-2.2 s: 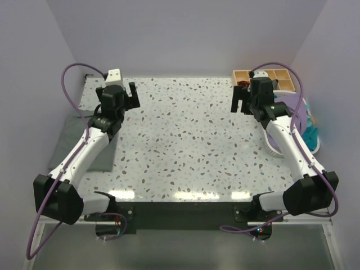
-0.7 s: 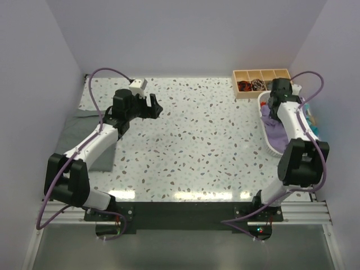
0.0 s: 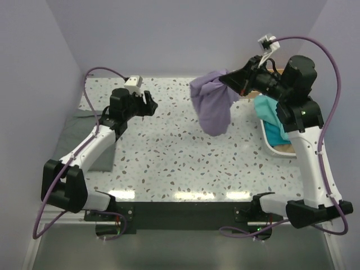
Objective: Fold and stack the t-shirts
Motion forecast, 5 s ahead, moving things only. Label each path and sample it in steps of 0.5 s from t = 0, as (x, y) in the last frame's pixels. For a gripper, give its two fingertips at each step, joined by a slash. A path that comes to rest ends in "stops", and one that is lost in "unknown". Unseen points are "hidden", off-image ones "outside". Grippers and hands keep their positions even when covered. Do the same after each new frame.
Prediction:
purple t-shirt: (214, 102) (182, 131) (186, 143) (186, 143) (186, 143) (185, 142) (183, 141) (181, 140) (177, 138) (171, 136) (169, 137)
robot's left gripper: (145, 103)/(157, 105) (125, 100)/(144, 99) (135, 118)/(152, 118) (140, 131)/(156, 131) (141, 134)/(157, 133) (142, 134)/(157, 134) (143, 136)/(157, 136) (146, 134)/(161, 136) (152, 143)/(155, 143) (149, 126)/(149, 126) (126, 105)/(126, 105)
robot's right gripper: (222, 76)/(222, 76) (194, 111)/(194, 111) (203, 124)/(220, 121) (193, 166)/(207, 156) (183, 170)/(196, 159) (182, 167)/(193, 158) (194, 158)/(194, 158) (194, 151)/(194, 151) (196, 150)/(196, 150) (202, 139)/(202, 139) (232, 118)/(232, 118)

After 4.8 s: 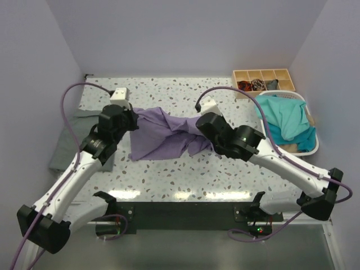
purple t-shirt: (168, 135) (171, 140) (175, 145) (181, 147) (191, 144) (192, 146) (192, 147) (191, 147) (189, 146) (188, 135) (190, 116)
robot's left gripper: (136, 115)/(137, 115) (97, 99)/(97, 99) (96, 103)/(96, 103) (122, 117)/(125, 116) (115, 106)/(120, 106) (138, 130)/(153, 129) (143, 126)/(158, 125) (149, 129)/(151, 129) (147, 120)/(148, 120) (145, 115)/(146, 115) (103, 89)/(103, 89)
robot's right gripper: (217, 127)/(217, 127) (261, 113)/(261, 113) (259, 108)/(259, 108) (237, 105)/(237, 105) (250, 94)/(250, 94) (239, 105)/(239, 105) (238, 106)/(238, 106) (238, 107)/(238, 107) (238, 107)/(238, 107) (239, 107)/(239, 107) (285, 100)/(285, 100)

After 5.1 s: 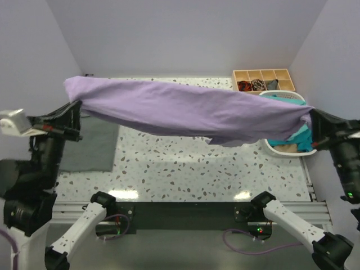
purple t-shirt: (190, 110) (172, 158) (181, 161) (184, 162) stops
robot's left gripper: (79, 97)/(79, 97) (76, 105)/(77, 105) (123, 131)/(124, 131) (108, 126)/(124, 119) (131, 129)/(146, 126) (136, 134)/(150, 131) (137, 135)/(151, 132) (137, 135)/(151, 132) (133, 131)/(148, 128) (114, 136)/(131, 130) (102, 138)/(118, 129)
robot's right gripper: (311, 104)/(311, 104) (279, 103)/(279, 103) (225, 124)/(225, 124) (228, 105)/(246, 102) (223, 138)/(238, 138) (223, 151)/(233, 153) (222, 155)/(231, 156) (226, 155)/(226, 155) (225, 129)/(225, 129) (227, 119)/(227, 119) (229, 116)/(229, 116)

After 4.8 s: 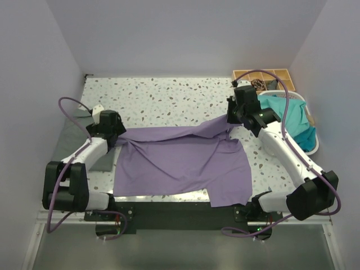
robot's left gripper: (101, 137)/(118, 128) (107, 140)/(121, 131) (106, 133)/(119, 125) (104, 141)/(116, 132) (108, 137)/(112, 134) (111, 134)/(111, 134) (110, 128)/(110, 128) (111, 127)/(112, 127) (112, 128)/(113, 127) (112, 129)/(112, 129) (111, 117)/(111, 117)
robot's right gripper: (228, 116)/(228, 116) (229, 115)/(229, 115) (229, 115)/(229, 115) (229, 115)/(229, 115) (229, 115)/(229, 115) (231, 115)/(231, 115) (233, 115)/(233, 115) (233, 115)/(233, 115) (233, 115)/(233, 115) (233, 115)/(233, 115) (238, 111)/(238, 111)

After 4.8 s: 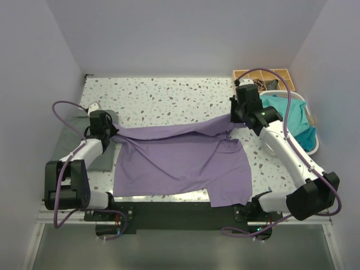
purple t-shirt: (184, 160) (184, 152) (184, 143) (183, 135) (183, 139) (183, 143) (183, 146) (183, 147) (183, 147) (184, 145) (186, 142)
robot's left gripper: (113, 128)/(113, 128) (108, 98)/(108, 97) (117, 95)/(117, 95) (120, 87)/(120, 87) (125, 100)/(125, 100) (121, 106)/(121, 106) (121, 116)/(121, 115) (115, 118)/(128, 113) (140, 101)/(153, 98) (144, 111)/(156, 108) (151, 106)/(162, 104)
robot's right gripper: (234, 115)/(234, 115) (249, 99)/(249, 99) (246, 92)/(246, 92) (240, 75)/(240, 75) (236, 93)/(236, 93) (241, 103)/(241, 103) (243, 120)/(243, 120) (239, 119)/(253, 121) (226, 114)/(238, 116) (224, 121)/(236, 124) (228, 115)/(240, 117)

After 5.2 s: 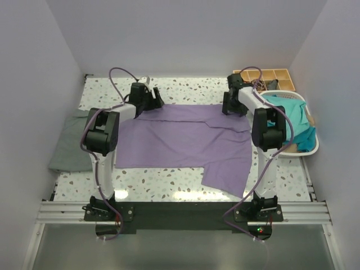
purple t-shirt: (186, 141) (186, 141) (186, 141) (186, 141) (186, 141) (186, 141) (186, 140) (186, 139) (186, 136) (186, 133) (184, 134)
robot's left gripper: (152, 106)/(164, 104) (138, 109)/(154, 106) (131, 150)/(147, 147) (123, 159)/(139, 152) (124, 166)/(139, 159) (125, 165)/(137, 159) (132, 164)/(132, 164) (130, 160)/(130, 160) (127, 150)/(129, 150) (126, 137)/(129, 136) (125, 137)/(138, 134)
robot's right gripper: (228, 114)/(240, 115) (235, 101)/(251, 104) (237, 153)/(253, 157) (234, 172)/(251, 177) (236, 185)/(251, 192) (233, 192)/(243, 197) (236, 190)/(236, 190) (237, 171)/(237, 171) (236, 149)/(236, 149) (235, 136)/(235, 136) (236, 129)/(236, 129)

